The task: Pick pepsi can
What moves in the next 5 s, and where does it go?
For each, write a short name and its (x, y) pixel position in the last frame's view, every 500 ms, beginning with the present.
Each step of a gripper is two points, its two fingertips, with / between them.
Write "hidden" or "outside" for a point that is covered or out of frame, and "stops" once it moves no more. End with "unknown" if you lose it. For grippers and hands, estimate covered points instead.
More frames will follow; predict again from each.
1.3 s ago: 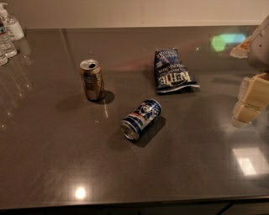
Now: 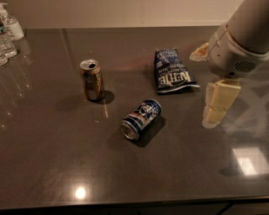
blue pepsi can: (141, 119) (141, 119) (141, 119) (141, 119) (141, 119) (141, 119) (141, 119) (142, 120) (143, 114) (147, 95) (150, 77)
robot gripper with yellow fingers: (208, 126)/(191, 58) (193, 128)/(170, 64) (183, 131)/(154, 71) (176, 135)/(145, 80) (168, 139)/(134, 86) (165, 142)/(126, 92) (158, 143)/(123, 105) (150, 138)/(127, 112) (149, 130)/(130, 107) (155, 112)/(134, 87) (159, 95)/(136, 69)

